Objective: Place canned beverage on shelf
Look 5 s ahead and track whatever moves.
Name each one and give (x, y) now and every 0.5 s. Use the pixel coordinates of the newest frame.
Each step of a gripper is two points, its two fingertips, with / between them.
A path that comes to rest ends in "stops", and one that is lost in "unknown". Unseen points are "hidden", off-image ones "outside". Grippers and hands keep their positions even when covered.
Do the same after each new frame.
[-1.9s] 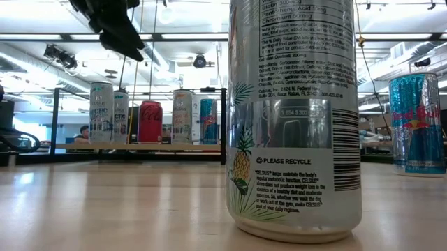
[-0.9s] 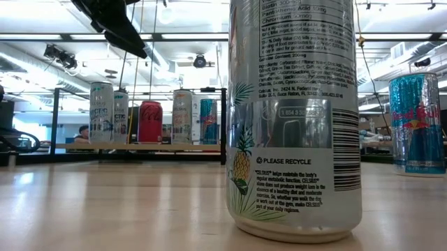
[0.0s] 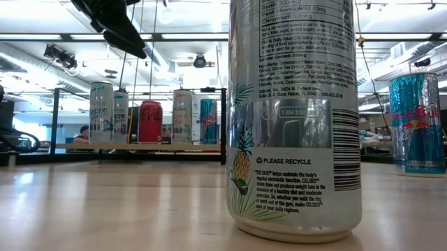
robot's left gripper: (146, 58)/(145, 47) (146, 58)/(145, 47) (146, 58)/(146, 47) (146, 58)/(146, 47) (150, 55)/(151, 42) (149, 55)/(151, 42) (149, 55)/(150, 43) (149, 55)/(150, 43) (153, 51)/(154, 38) (181, 25)/outside (213, 35)/(207, 4)
robot's right gripper: outside outside outside outside outside outside outside (421, 144)/(442, 129) (390, 148)/(414, 129) (386, 34)/(403, 43) outside

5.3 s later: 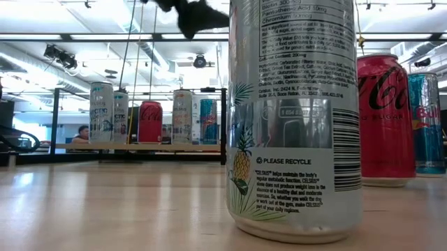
red Coca-Cola can: (382, 120) (382, 120) (382, 120) (382, 120) (382, 120) (355, 123) hidden hidden hidden hidden hidden
robot's left gripper: (232, 23)/outside (278, 27)/outside (314, 46)/(321, 18) (305, 38)/(309, 9) (285, 47)/(283, 22) (282, 51)/(278, 27) (278, 55)/(274, 34) (274, 59)/(269, 39) (275, 59)/(269, 39) (277, 59)/(273, 39) (279, 79)/(279, 59)
robot's right gripper: outside outside outside outside (435, 62)/(445, 74) (374, 98)/(393, 100) (328, 106)/(346, 106) (293, 109)/(310, 110) (307, 70)/(318, 79) (348, 33)/(355, 41) (350, 32)/(359, 38)

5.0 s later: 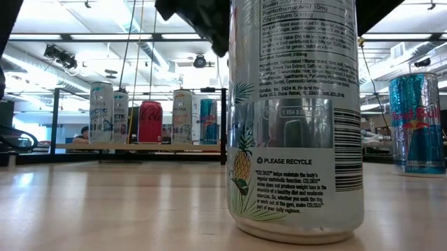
red Coca-Cola can: hidden hidden hidden hidden hidden hidden (225, 76) (190, 76) (155, 75) (138, 105) (137, 114)
robot's left gripper: (279, 79)/(279, 59) (284, 95)/(282, 74) (286, 103)/(288, 84) (285, 108)/(286, 92) (285, 104)/(286, 89) (262, 78)/(258, 57) (232, 26)/(226, 3) (185, 25)/(183, 7) (159, 38)/(158, 25) (143, 84)/(144, 77) (139, 96)/(143, 89)
robot's right gripper: (350, 32)/(359, 38) (352, 31)/(360, 37) (350, 30)/(358, 36) (355, 23)/(363, 32) (354, 22)/(362, 31) (356, 20)/(363, 29) (357, 20)/(364, 30) (353, 18)/(362, 29) (352, 17)/(361, 29) (340, 21)/(354, 32) (338, 22)/(352, 33)

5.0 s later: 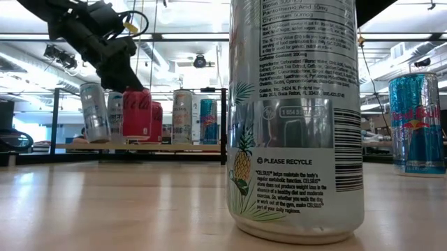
white Celsius Arctic can: (95, 113) (92, 128) (91, 130) stops
robot's left gripper: (139, 96)/(143, 89) (142, 95)/(145, 87) (142, 95)/(146, 89) (133, 100)/(139, 95) (139, 103)/(145, 97) (139, 104)/(147, 96) (142, 102)/(150, 94) (146, 95)/(154, 86) (131, 76)/(139, 64) (97, 79)/(113, 71) (83, 78)/(106, 74)
robot's right gripper: (338, 22)/(352, 33) (332, 20)/(346, 30) (332, 19)/(346, 30) (331, 18)/(345, 29) (330, 18)/(345, 29) (330, 17)/(345, 29) (330, 17)/(345, 29) (330, 17)/(345, 29) (323, 17)/(337, 27) (304, 39)/(317, 39) (285, 53)/(302, 49)

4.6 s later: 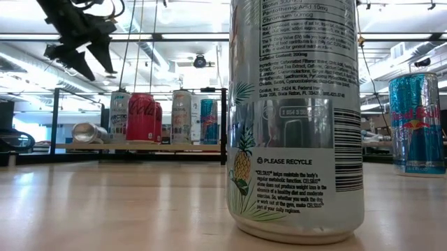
robot's left gripper: (95, 79)/(113, 72) (83, 78)/(107, 73) (85, 85)/(110, 81) (87, 95)/(114, 94) (73, 98)/(102, 102) (70, 119)/(99, 122) (76, 121)/(104, 122) (74, 122)/(102, 125) (71, 123)/(99, 126) (70, 125)/(97, 128) (67, 126)/(92, 129)
robot's right gripper: (297, 43)/(311, 41) (285, 54)/(301, 49) (284, 62)/(299, 54) (283, 64)/(297, 55) (285, 61)/(299, 53) (288, 65)/(301, 56) stops

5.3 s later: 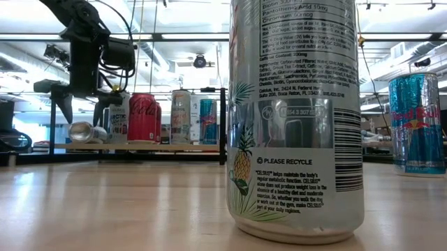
white Celsius Arctic can: (87, 133) (86, 133) (83, 135) (75, 142) (67, 150) (50, 151) (32, 151) (19, 152) (14, 153) (9, 154) (6, 154)
robot's left gripper: (67, 126)/(91, 129) (68, 127)/(86, 129) (60, 126)/(77, 130) (54, 129)/(72, 132) (67, 118)/(83, 121) (101, 91)/(112, 89) (63, 69)/(67, 54) (19, 108)/(15, 89) outside (7, 117)/(1, 99) (40, 38)/outside
robot's right gripper: (288, 67)/(301, 58) (288, 67)/(301, 58) (288, 67)/(301, 58) (286, 66)/(298, 56) (284, 67)/(297, 57) (284, 67)/(297, 58) (283, 72)/(297, 65) (282, 72)/(296, 66) stops

